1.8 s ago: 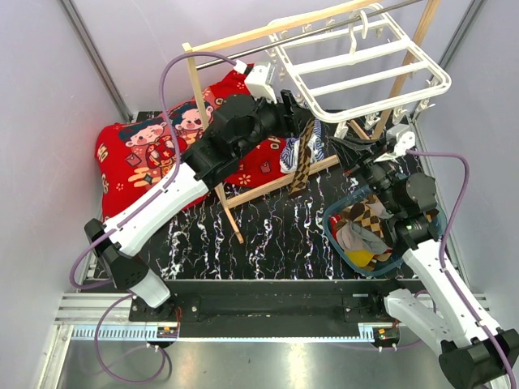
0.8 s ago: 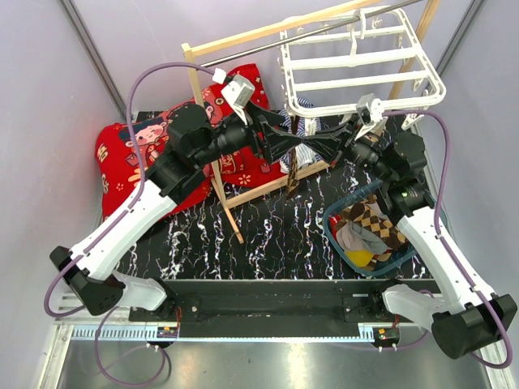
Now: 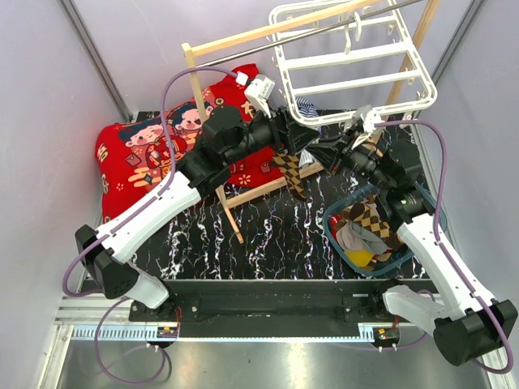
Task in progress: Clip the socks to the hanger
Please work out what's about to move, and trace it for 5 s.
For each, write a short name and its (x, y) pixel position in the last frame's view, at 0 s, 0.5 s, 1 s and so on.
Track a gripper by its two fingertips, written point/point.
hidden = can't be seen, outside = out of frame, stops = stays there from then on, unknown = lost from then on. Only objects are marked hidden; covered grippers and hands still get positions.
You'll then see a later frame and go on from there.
white plastic clip hanger: (351, 63) (353, 66) (353, 67) (353, 67) (350, 67) (345, 67) (355, 68) (354, 67) (355, 67) (351, 65) (340, 59)
brown argyle sock: (290, 164) (294, 163) (297, 159) (300, 161) (301, 161) (301, 157) (292, 158) (287, 156) stops
robot's left gripper: (302, 125)/(318, 131) (309, 118)/(324, 123) (312, 116)/(328, 121) (316, 114)/(331, 119) (316, 114)/(331, 119) (314, 110)/(331, 116) (295, 105)/(315, 116) (292, 113)/(312, 124) (289, 114)/(312, 124) (294, 115)/(315, 121) (305, 119)/(308, 120)
robot's right gripper: (308, 145)/(311, 142) (314, 138)/(322, 132) (322, 134)/(331, 127) (326, 132)/(332, 129) (330, 134)/(333, 132) (326, 137)/(329, 135) (311, 134)/(313, 131) (303, 136)/(305, 133) (297, 135)/(299, 132) stops

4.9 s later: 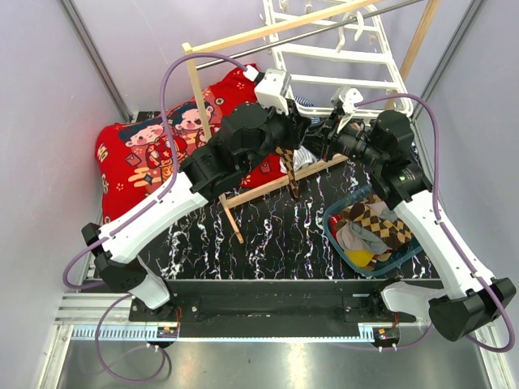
white plastic clip hanger: (340, 58) (342, 60) (354, 66) stops
brown argyle sock: (289, 157) (279, 149) (283, 152) stops
brown argyle sock: (379, 224) (379, 224) (379, 224) (383, 224) (388, 223) (389, 223) (388, 222) (385, 219) (383, 218) (383, 216) (379, 209)
robot's right gripper: (295, 135)/(297, 132) (302, 155)/(319, 142) (342, 193)/(368, 196) (396, 194)/(417, 211) (416, 200)/(427, 215) (422, 211)/(424, 215) (428, 201)/(428, 201) (401, 196)/(402, 197) (393, 194)/(395, 196) (397, 191)/(397, 191) (388, 187)/(388, 187)

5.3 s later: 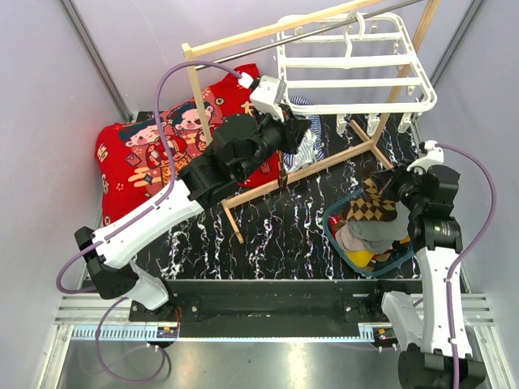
brown argyle sock: (373, 203) (338, 195) (331, 183) (326, 182) (320, 180) (320, 179) (313, 178) (297, 164) (289, 160) stops
robot's left gripper: (307, 120)/(310, 121) (313, 121)/(316, 122) (317, 121)/(319, 122) (318, 122)/(321, 123) (319, 123)/(322, 124) (318, 122)/(324, 124) (311, 122)/(329, 127) (297, 118)/(315, 122) (290, 113)/(308, 116) stops
robot's right gripper: (374, 175)/(374, 175) (348, 157)/(348, 157) (332, 154)/(332, 154) (328, 145)/(328, 145) (326, 142)/(326, 142) (323, 139)/(323, 139) (320, 142)/(326, 132) (338, 156)/(354, 145) (333, 145)/(350, 135) (314, 137)/(330, 126) (315, 130)/(333, 122)

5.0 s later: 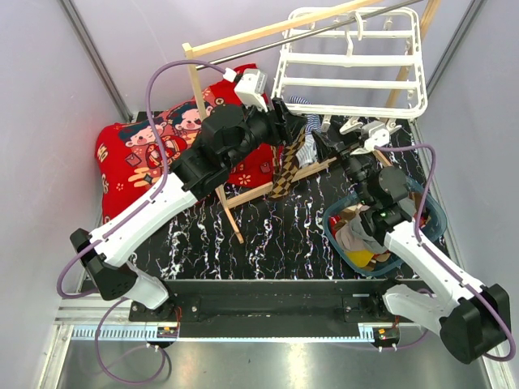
white plastic clip hanger: (351, 66) (349, 66) (350, 66) (350, 66) (346, 69) (340, 73) (328, 75) (331, 74) (338, 74) (337, 74) (332, 77)
brown argyle sock: (277, 152) (276, 151) (277, 152) (277, 152) (276, 153) (271, 155) (256, 159) (266, 157) (261, 158) stops
brown argyle sock: (288, 161) (292, 160) (291, 160) (293, 160) (291, 162) (285, 166) (266, 176) (278, 170) (268, 166) stops
robot's left gripper: (288, 116)/(306, 119) (288, 114)/(306, 118) (288, 114)/(306, 117) (289, 115)/(307, 119) (288, 117)/(306, 121) (275, 114)/(293, 131) (290, 125)/(303, 146) (288, 121)/(304, 136) (287, 117)/(302, 126) (288, 117)/(302, 124) (281, 122)/(301, 128)
robot's right gripper: (314, 130)/(333, 122) (310, 128)/(328, 123) (313, 124)/(329, 120) (316, 124)/(323, 122) (319, 125)/(324, 124) (301, 131)/(304, 128) (292, 139)/(295, 136) stops

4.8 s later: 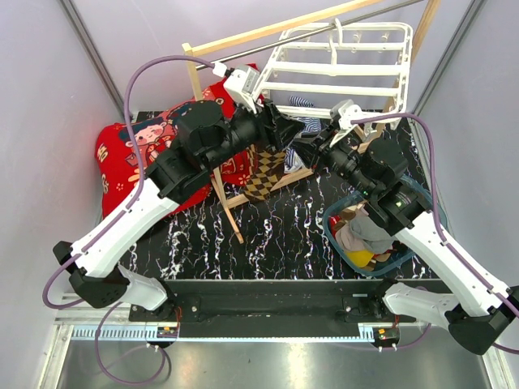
white plastic clip hanger: (336, 75) (328, 75) (330, 76) (331, 76) (330, 72) (338, 71) (349, 68) (360, 65) (374, 86) (380, 90) (384, 88)
brown argyle sock: (257, 158) (260, 158) (260, 156) (260, 155) (257, 157) (256, 160) (262, 152) (259, 145) (283, 137) (284, 128) (287, 124)
brown argyle sock: (268, 167) (271, 166) (269, 164) (268, 163) (270, 166) (273, 169) (274, 162) (265, 155) (287, 149) (288, 139) (291, 134)
wooden rack with metal rail: (304, 109) (304, 109) (304, 109) (305, 110) (308, 110) (317, 113) (328, 115) (337, 116) stops
robot's left gripper: (287, 117)/(303, 123) (280, 123)/(300, 128) (284, 119)/(301, 123) (289, 119)/(297, 120) (289, 119)/(295, 120) (296, 132)/(301, 134) (305, 139)/(310, 140) (294, 115)/(299, 116) (294, 105)/(299, 105) (294, 94)/(299, 95) (298, 89)/(303, 90)
robot's right gripper: (290, 139)/(293, 136) (289, 139)/(292, 136) (288, 139)/(291, 136) (287, 138)/(290, 135) (283, 144)/(298, 132) (304, 166)/(328, 158) (315, 175)/(341, 171) (293, 179)/(316, 165) (285, 190)/(301, 166) (306, 220)/(319, 192) (321, 240)/(342, 230)

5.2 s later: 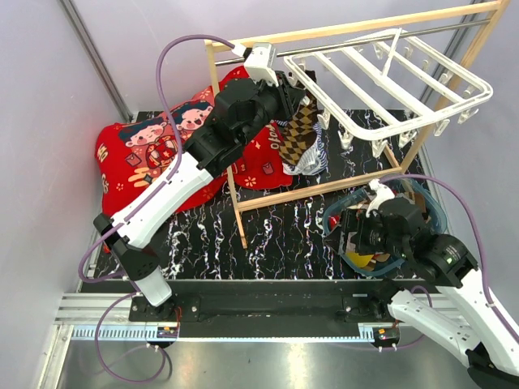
white plastic clip hanger: (387, 88) (385, 91) (375, 95) (373, 96) stops
brown argyle sock: (295, 123) (276, 128) (272, 137) (266, 138) (261, 142) (284, 128) (263, 142) (277, 135) (279, 135) (276, 137) (273, 139)
brown argyle sock: (298, 134) (279, 140) (274, 149) (272, 147) (272, 156) (290, 139) (270, 152) (282, 149) (283, 149) (280, 150) (277, 152)
robot's left gripper: (297, 90)/(302, 90) (292, 98)/(296, 99) (285, 100)/(290, 101) (286, 107)/(290, 108) stops
robot's right gripper: (325, 240)/(350, 238) (351, 218)/(381, 227) (386, 199)/(404, 216) (403, 202)/(410, 214) (406, 209)/(406, 209) (403, 202)/(403, 202) (383, 211)/(385, 212) (381, 219)/(382, 220) (376, 212)/(383, 217) (379, 217)/(379, 217) (383, 203)/(383, 203)

